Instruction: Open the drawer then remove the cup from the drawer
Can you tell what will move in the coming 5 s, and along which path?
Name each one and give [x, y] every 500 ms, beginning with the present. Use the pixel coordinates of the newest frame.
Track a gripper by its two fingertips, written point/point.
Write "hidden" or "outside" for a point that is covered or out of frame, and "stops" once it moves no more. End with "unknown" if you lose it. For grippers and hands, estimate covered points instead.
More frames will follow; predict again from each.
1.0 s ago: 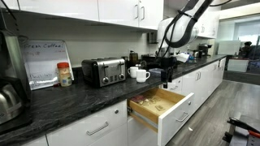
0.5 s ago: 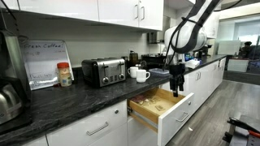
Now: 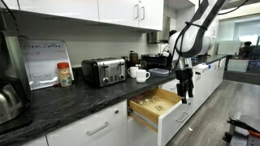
wooden drawer with white front: [161, 112] [161, 112] [161, 112] [161, 112] [155, 109] [149, 106] [144, 104] [140, 102] [136, 100] stops
gripper: [190, 97]/[185, 103] [198, 103]/[192, 109] [195, 109]/[190, 116] [187, 109]/[184, 117] [180, 104]/[176, 113] [170, 101]/[166, 109] [161, 99]/[158, 107] [155, 96]/[152, 105] [152, 95]/[148, 103] [151, 96]/[147, 103] [154, 93]/[151, 100]

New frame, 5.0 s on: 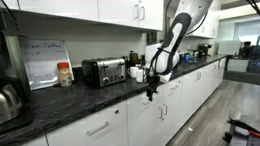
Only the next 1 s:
gripper: [154, 93]/[151, 100] [157, 83]/[154, 89] [155, 68]/[151, 73]

